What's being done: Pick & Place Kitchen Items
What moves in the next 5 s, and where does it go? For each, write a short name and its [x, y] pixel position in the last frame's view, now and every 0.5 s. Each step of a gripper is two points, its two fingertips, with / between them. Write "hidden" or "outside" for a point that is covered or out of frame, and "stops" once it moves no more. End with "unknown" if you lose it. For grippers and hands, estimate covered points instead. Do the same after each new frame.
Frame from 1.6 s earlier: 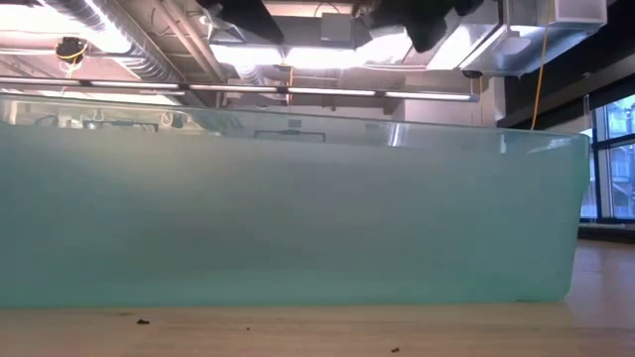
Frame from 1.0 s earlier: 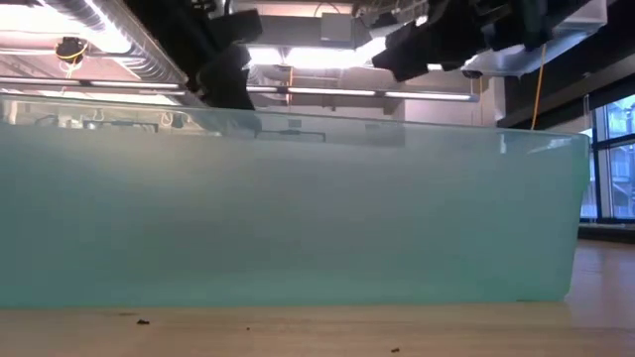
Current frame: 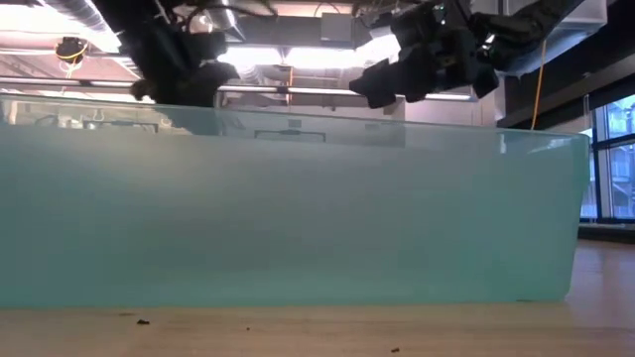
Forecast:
left gripper: [220, 154]/[203, 159] [213, 167]/[184, 170] [206, 180]/[164, 182] [198, 193]/[144, 193] [200, 201]/[142, 201] [200, 208]/[141, 208] [200, 216]/[141, 216] [198, 226]/[141, 226] stops

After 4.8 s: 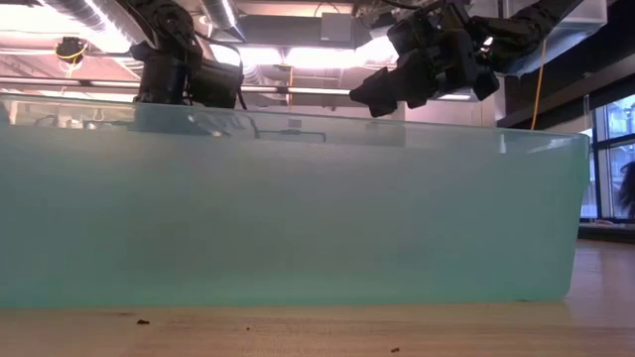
left gripper: [198, 228]/[141, 228] [200, 222]/[143, 222] [202, 217]/[145, 217] [203, 213]/[147, 213] [203, 213]/[147, 213] [203, 213]/[147, 213] [189, 213]/[131, 213] [179, 228]/[124, 228] [179, 246]/[127, 246] [177, 256]/[127, 256] [167, 266]/[127, 266]

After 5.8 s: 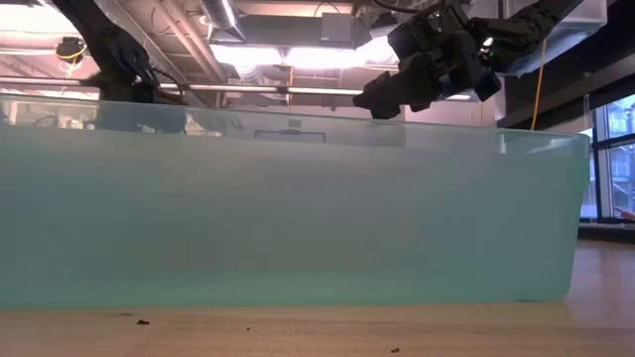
wooden spatula: hidden hidden hidden hidden [52, 90] [37, 69] hidden hidden hidden hidden hidden
left gripper: [137, 246]/[125, 246] [111, 228]/[99, 228] [92, 195]/[80, 195] [63, 118]/[53, 115] [29, 57]/[19, 49] outside outside outside outside outside outside

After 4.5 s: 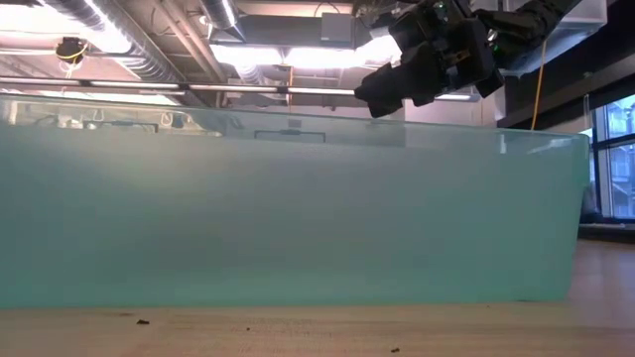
left gripper: outside outside outside outside outside outside [201, 40]/[195, 42] [215, 61]/[206, 61] [257, 65]/[246, 62] [304, 54]/[293, 53] [294, 96]/[285, 96]
right gripper: [354, 91]/[356, 96] [354, 90]/[356, 95] [353, 89]/[355, 94] [353, 89]/[355, 94] [353, 89]/[355, 94] [356, 90]/[357, 96] [362, 93]/[363, 102] [350, 44]/[354, 52] [349, 4]/[355, 9] [353, 2]/[359, 16] [356, 107]/[365, 116]

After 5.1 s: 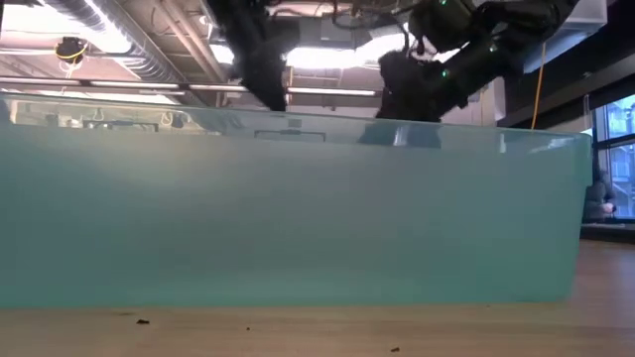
black spatula with metal shaft: hidden hidden hidden hidden hidden hidden hidden hidden hidden [234, 72] [274, 25]
left gripper: [285, 111]/[277, 111] [244, 154]/[230, 154] [236, 171]/[202, 171] [227, 185]/[171, 185] [232, 200]/[173, 200] [240, 234]/[186, 234] [232, 253]/[204, 253] [218, 234]/[206, 234] [199, 150]/[188, 150] [213, 66]/[203, 69] [256, 26]/[246, 32]
right gripper: [357, 141]/[367, 147] [377, 147]/[387, 151] [361, 145]/[371, 151] [361, 150]/[371, 155] [373, 162]/[383, 168] [365, 148]/[373, 153] [364, 141]/[371, 146] [366, 141]/[374, 146] [368, 142]/[376, 146] [372, 120]/[380, 128] [374, 32]/[382, 57]

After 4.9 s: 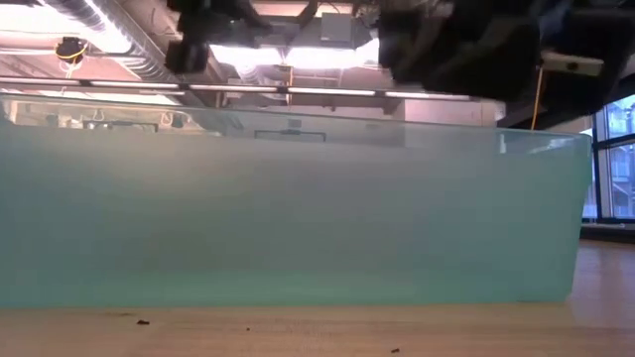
black spatula with metal shaft: [274, 24] [276, 28] [278, 33] [286, 33] [301, 26] [312, 23] [315, 36] [318, 43] [302, 54] [306, 60] [314, 63]
left gripper: [256, 28]/[246, 34] [256, 18]/[246, 24] [256, 8]/[246, 14] [261, 2]/[251, 6] [272, 1]/[262, 3] [281, 0]/[269, 0] [280, 0]/[262, 0] outside outside outside outside
right gripper: [381, 35]/[387, 61] [348, 21]/[362, 38] [315, 8]/[337, 14] [291, 5]/[322, 2] [279, 16]/[321, 6] [271, 28]/[316, 10] [277, 37]/[302, 13] [276, 44]/[291, 26] [268, 69]/[276, 60] [280, 87]/[288, 77] [308, 96]/[315, 98]

